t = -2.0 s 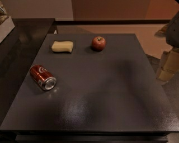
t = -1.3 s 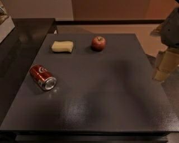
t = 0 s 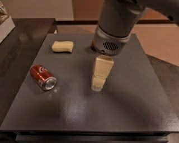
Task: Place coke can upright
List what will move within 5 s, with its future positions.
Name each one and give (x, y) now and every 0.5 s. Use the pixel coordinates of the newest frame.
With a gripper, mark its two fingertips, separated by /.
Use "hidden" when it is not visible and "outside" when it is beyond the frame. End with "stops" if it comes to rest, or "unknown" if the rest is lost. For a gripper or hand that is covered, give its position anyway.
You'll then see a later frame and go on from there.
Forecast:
robot gripper: (96, 90)/(107, 44) (78, 89)/(96, 47) (63, 88)/(89, 50) (59, 86)/(89, 51) (54, 85)/(89, 51) (46, 84)/(81, 52) (37, 82)/(73, 53) (29, 82)/(67, 55) (22, 83)/(63, 57) (21, 85)/(62, 60) (20, 87)/(61, 63)

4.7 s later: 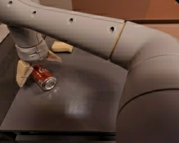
red coke can: (43, 77) (43, 77) (43, 77) (43, 76) (44, 73) (45, 67) (47, 61) (48, 60) (52, 61) (58, 62) (62, 62)
robot gripper: (20, 86)/(61, 61) (20, 88)/(61, 64) (28, 86)/(57, 68) (35, 83)/(53, 71) (36, 80)/(52, 68) (36, 73)/(52, 60) (37, 66)/(52, 54) (40, 67)/(51, 53) (43, 68)/(53, 53) (49, 67)/(58, 53) (53, 67)/(62, 53)

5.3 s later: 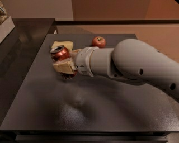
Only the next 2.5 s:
red coke can: (64, 62) (66, 65) (68, 68) (70, 71) (72, 72) (74, 73)
robot gripper: (55, 67)/(64, 54) (57, 70)/(67, 56) (59, 73)/(69, 60) (61, 75)/(72, 62) (63, 76)/(74, 64) (58, 87)/(85, 60)

